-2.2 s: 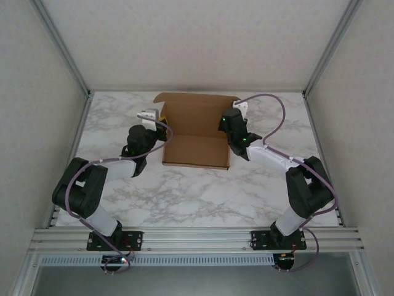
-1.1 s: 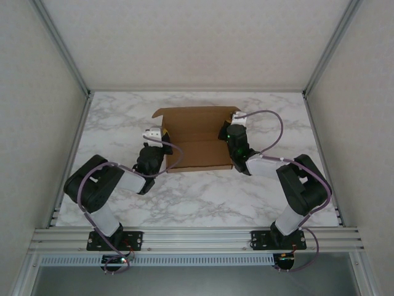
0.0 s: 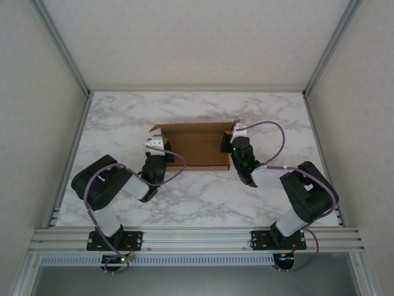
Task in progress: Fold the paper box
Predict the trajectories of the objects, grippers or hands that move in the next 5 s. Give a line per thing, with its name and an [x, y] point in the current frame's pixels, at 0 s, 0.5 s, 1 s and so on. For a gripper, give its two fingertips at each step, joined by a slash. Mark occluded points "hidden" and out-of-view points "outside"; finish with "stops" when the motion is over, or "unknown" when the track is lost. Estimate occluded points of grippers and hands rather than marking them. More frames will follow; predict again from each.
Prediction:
brown cardboard box: [196, 147] [198, 149] [198, 149] [198, 148] [199, 148] [201, 149] [203, 149] [203, 149] [204, 150] stops
robot's left gripper: [164, 138]/[165, 138] [165, 142]/[165, 142] [165, 142]/[165, 142] [166, 142]/[167, 142] [164, 146]/[175, 148] [169, 147]/[183, 151] [164, 153]/[178, 156] [164, 129]/[177, 132] [154, 121]/[167, 117] [162, 138]/[173, 133] [165, 145]/[176, 140]
robot's right gripper: [227, 132]/[227, 132] [221, 140]/[234, 139] [235, 147]/[249, 148] [222, 116]/[232, 119] [207, 125]/[216, 129] [209, 126]/[219, 130] [209, 126]/[219, 130] [212, 133]/[222, 134] [211, 147]/[221, 147] [228, 137]/[243, 140] [231, 147]/[245, 153]

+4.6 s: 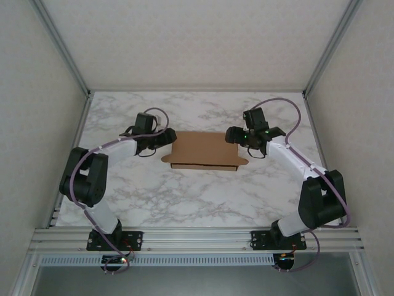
robot's left gripper: [163, 141]/[174, 136] [166, 147]/[176, 141] [169, 148]/[177, 143] [170, 145]/[177, 141] [169, 144]/[177, 140] [170, 142]/[178, 138] [173, 146]/[176, 144] [171, 144]/[174, 143] stops
robot's right gripper: [230, 137]/[246, 140] [230, 148]/[244, 155] [230, 150]/[239, 155] [232, 149]/[237, 152] [232, 147]/[242, 153] [234, 144]/[245, 152] [232, 144]/[243, 154] [233, 142]/[242, 153] [228, 146]/[237, 155] [225, 146]/[231, 155] [224, 143]/[227, 150]

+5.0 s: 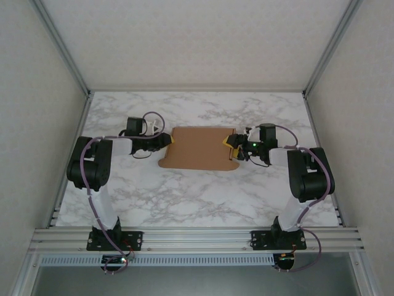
brown cardboard box: [200, 149] [203, 146] [205, 142] [203, 141] [202, 139] [203, 138] [205, 139] [207, 142] [207, 146] [208, 151] [207, 152]
robot's left gripper: [169, 144]/[173, 142] [162, 125]/[174, 125] [179, 141]/[191, 163] [178, 142]/[190, 160] [179, 137]/[188, 151] [185, 138]/[189, 148] [188, 139]/[191, 149] [196, 134]/[198, 147] [199, 144]/[200, 157] [197, 141]/[200, 152] [197, 139]/[199, 150]
robot's right gripper: [224, 143]/[227, 150] [227, 141]/[231, 149] [229, 139]/[231, 149] [230, 136]/[231, 146] [229, 137]/[229, 147] [229, 136]/[230, 146] [226, 136]/[228, 152] [246, 138]/[255, 157] [258, 134]/[271, 151] [244, 128]/[249, 136] [223, 125]/[227, 130]

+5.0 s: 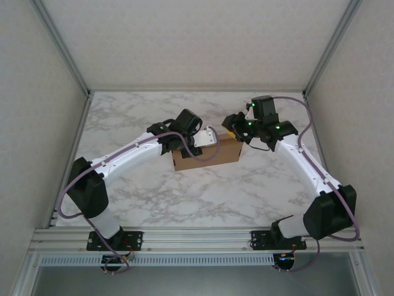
robot's left gripper: [197, 139]/[199, 150] [196, 140]/[199, 151] [194, 133]/[199, 147] [193, 134]/[198, 148] [193, 128]/[200, 143] [167, 126]/[184, 138] [148, 130]/[168, 140] [151, 130]/[171, 139] [136, 106]/[157, 104] [151, 113]/[167, 109] [165, 120]/[177, 118]
robot's right gripper: [223, 125]/[227, 130] [222, 136]/[227, 140] [222, 136]/[227, 140] [223, 118]/[234, 125] [245, 123]/[258, 118] [244, 130]/[252, 120] [243, 133]/[248, 125] [245, 129]/[246, 129] [243, 131]/[243, 130] [242, 133]/[245, 129] [241, 133]/[242, 131]

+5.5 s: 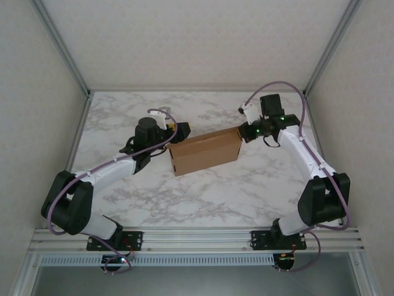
brown cardboard box: [206, 151] [207, 150] [209, 149] stops
robot's left gripper: [177, 125]/[189, 124] [179, 125]/[191, 125] [157, 118]/[173, 115] [151, 116]/[170, 124] [160, 131]/[173, 143] [166, 142]/[174, 151] [172, 144]/[172, 145] [173, 144]/[175, 147] [175, 146]/[175, 147] [175, 143]/[176, 143] [174, 138]/[174, 138]
robot's right gripper: [240, 131]/[240, 131] [244, 125]/[244, 125] [243, 127]/[246, 128] [238, 127]/[250, 127] [257, 129]/[273, 134] [258, 123]/[277, 132] [251, 122]/[273, 129] [245, 121]/[267, 126] [244, 123]/[265, 128] [238, 123]/[255, 130] [232, 127]/[245, 133]

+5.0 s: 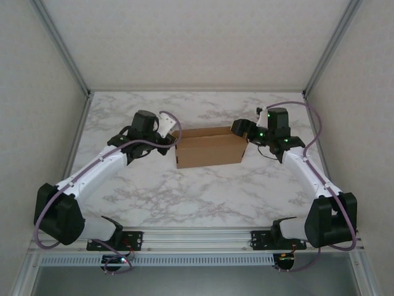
brown cardboard box: [211, 147] [220, 137] [206, 120] [208, 128] [211, 136] [211, 143] [201, 147] stops
robot's left gripper: [174, 138]/[174, 138] [187, 132]/[187, 132] [188, 133]/[188, 133] [190, 142]/[190, 142] [183, 157]/[186, 160] [184, 118]/[201, 133] [155, 109]/[171, 110] [157, 132]/[171, 130] [158, 127]/[174, 125] [144, 132]/[160, 126] [143, 135]/[158, 127]
robot's right gripper: [232, 127]/[245, 133] [224, 130]/[237, 135] [228, 130]/[244, 135] [240, 109]/[259, 115] [238, 109]/[251, 115] [247, 119]/[262, 127] [240, 144]/[252, 151] [232, 148]/[244, 155] [225, 146]/[238, 152] [226, 141]/[239, 148] [225, 146]/[237, 153]

